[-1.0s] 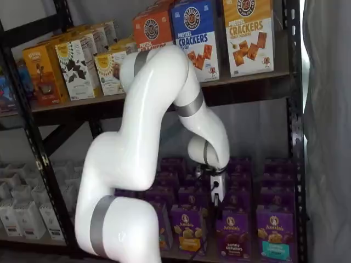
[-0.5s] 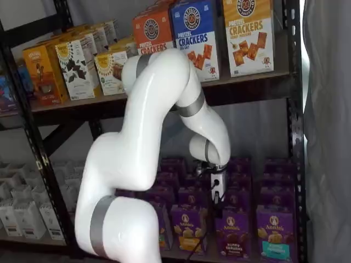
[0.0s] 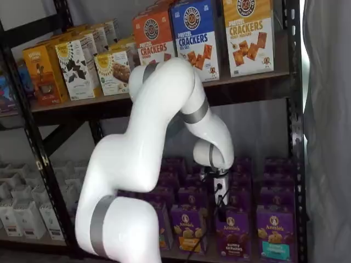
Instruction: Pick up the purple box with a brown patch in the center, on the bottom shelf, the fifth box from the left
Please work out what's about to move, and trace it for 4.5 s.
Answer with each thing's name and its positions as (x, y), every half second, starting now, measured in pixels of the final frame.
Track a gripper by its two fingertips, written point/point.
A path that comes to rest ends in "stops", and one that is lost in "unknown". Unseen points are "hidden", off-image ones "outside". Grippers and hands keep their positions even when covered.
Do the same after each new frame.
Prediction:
purple Annie's box with brown patch: (233, 234) (233, 234) (233, 234) (233, 234) (233, 234) (233, 235) (233, 237) (232, 238) (228, 240) (217, 238)
gripper: (222, 218)/(224, 201) (226, 225)/(228, 207) (226, 229)/(228, 212) (227, 229)/(228, 215) (226, 229)/(227, 217) (225, 229)/(226, 219) (225, 228)/(226, 219) (225, 227)/(226, 221) (220, 228)/(221, 222) (210, 228)/(211, 222)

